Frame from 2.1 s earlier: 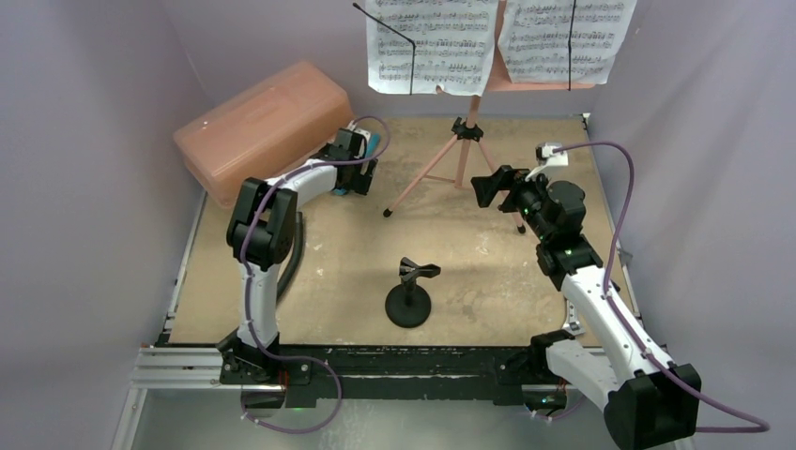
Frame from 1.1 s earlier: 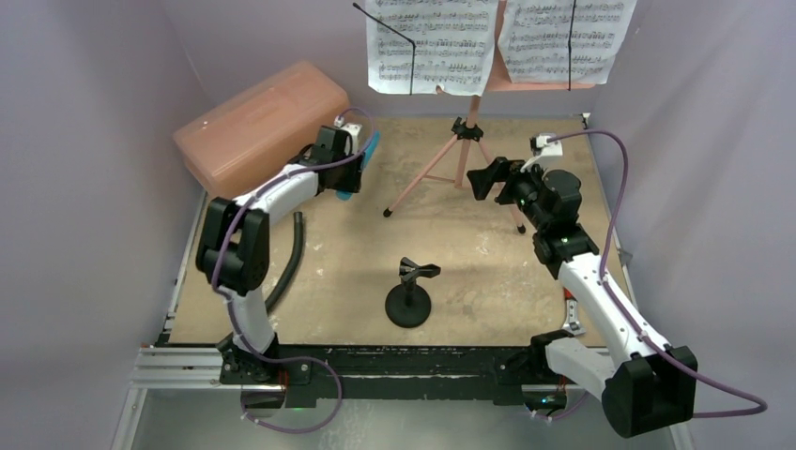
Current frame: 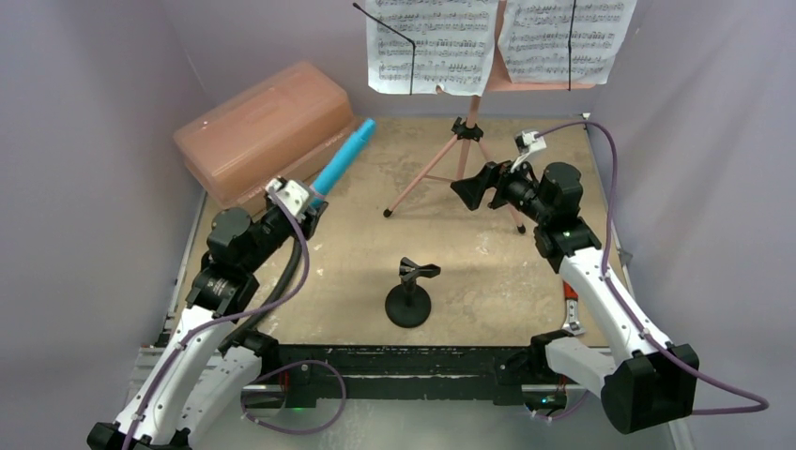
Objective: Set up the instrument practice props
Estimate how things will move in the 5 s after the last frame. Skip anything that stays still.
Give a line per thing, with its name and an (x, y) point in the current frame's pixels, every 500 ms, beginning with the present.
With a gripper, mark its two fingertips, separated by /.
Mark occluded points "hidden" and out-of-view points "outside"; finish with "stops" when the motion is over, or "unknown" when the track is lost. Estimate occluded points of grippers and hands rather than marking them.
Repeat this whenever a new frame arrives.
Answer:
blue toy microphone: (336, 168) (377, 200) (393, 184) (431, 209) (453, 222) (462, 225) (470, 224) (470, 220) (466, 218) (465, 216) (466, 209)
left gripper: (325, 205)/(308, 195) (343, 211)/(342, 187) (357, 186)/(362, 162) (397, 204)/(408, 184) (428, 221)/(441, 202) (445, 228)/(457, 209) (455, 232)/(464, 201) (460, 231)/(465, 196) (457, 230)/(462, 194) (457, 227)/(455, 185) (448, 222)/(437, 171)
right gripper: (451, 185)/(490, 205) (451, 188)/(494, 206) (461, 164)/(509, 185) (460, 190)/(509, 203) (457, 207)/(502, 215) (455, 220)/(484, 220) (463, 229)/(477, 210) (462, 227)/(473, 204) (460, 223)/(471, 201) (458, 217)/(471, 199) (456, 206)/(474, 193)

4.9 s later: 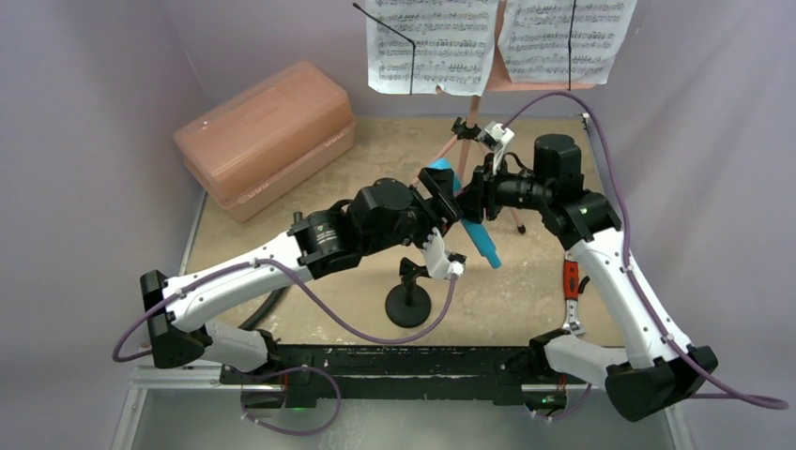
blue toy microphone: (465, 211) (474, 197) (482, 195) (484, 200) (486, 205) (488, 209) (492, 203) (497, 199) (499, 188) (501, 177) (495, 181)
black microphone stand: (410, 293) (410, 293) (410, 293) (410, 293) (410, 293) (409, 289) (409, 269) (425, 254) stops
left gripper: (455, 219)/(445, 170) (403, 240)/(383, 176) (380, 236)/(309, 192) (389, 280)/(352, 218) (406, 283)/(393, 229) (416, 277)/(414, 233) (421, 253)/(420, 217) (435, 237)/(433, 197) (467, 227)/(460, 188) (494, 217)/(480, 189) (482, 217)/(471, 194)
right gripper: (456, 209)/(473, 195) (454, 192)/(484, 182) (463, 194)/(492, 183) (465, 202)/(499, 191) (467, 209)/(502, 197) (468, 213)/(504, 200) (471, 207)/(510, 197) (477, 199)/(516, 194) (479, 191)/(518, 184) (478, 181)/(520, 176) (468, 197)/(527, 169)

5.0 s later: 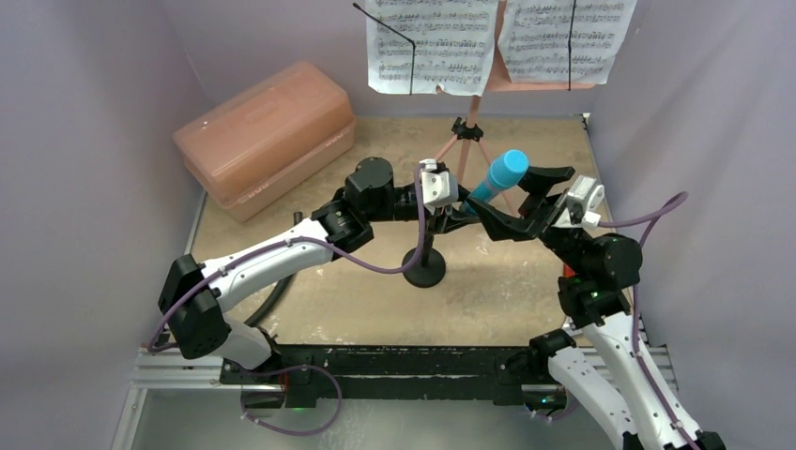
blue toy microphone: (495, 181) (490, 200) (490, 205) (489, 194) (495, 196) (488, 200) (485, 200) (481, 200) (476, 199) stops
left gripper: (481, 218)/(470, 194) (469, 232)/(458, 209) (466, 235)/(456, 213) (449, 225)/(421, 157) (415, 220)/(388, 163) (423, 235)/(417, 202) (438, 244)/(436, 215) (439, 242)/(438, 217) (441, 239)/(439, 219) stops
right gripper: (468, 198)/(527, 169) (460, 216)/(478, 184) (465, 216)/(476, 193) (473, 200)/(493, 184) (477, 200)/(507, 189) (473, 204)/(503, 193) (469, 203)/(501, 193) (464, 203)/(498, 192) (459, 204)/(495, 192) stops

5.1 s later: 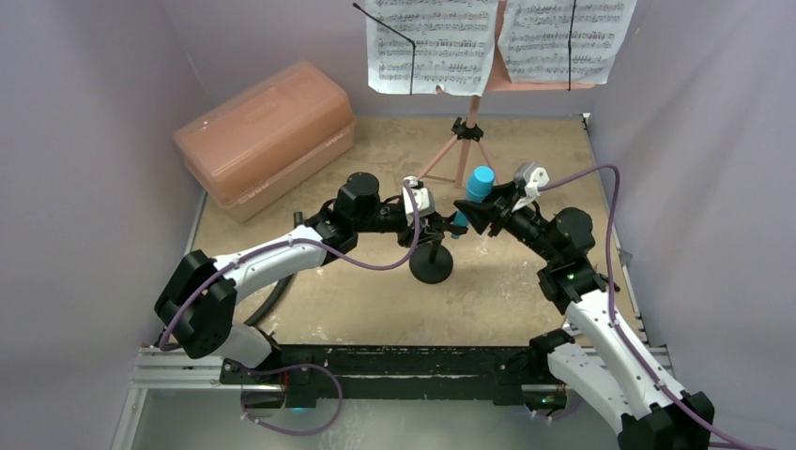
left gripper: (444, 236)/(443, 219) (445, 232)/(439, 208) (435, 231)/(432, 190) (432, 220)/(411, 183) (393, 207)/(355, 184) (355, 205)/(306, 202) (337, 206)/(277, 216) (328, 206)/(269, 212) (317, 209)/(260, 212) (307, 212)/(252, 212) (306, 208)/(251, 208)
right gripper: (454, 203)/(491, 190) (442, 219)/(485, 193) (442, 225)/(486, 193) (444, 230)/(484, 199) (466, 237)/(498, 209) (484, 226)/(522, 211) (492, 214)/(532, 213) (495, 213)/(539, 215) (501, 209)/(554, 212) (505, 206)/(567, 209) (504, 200)/(565, 203)

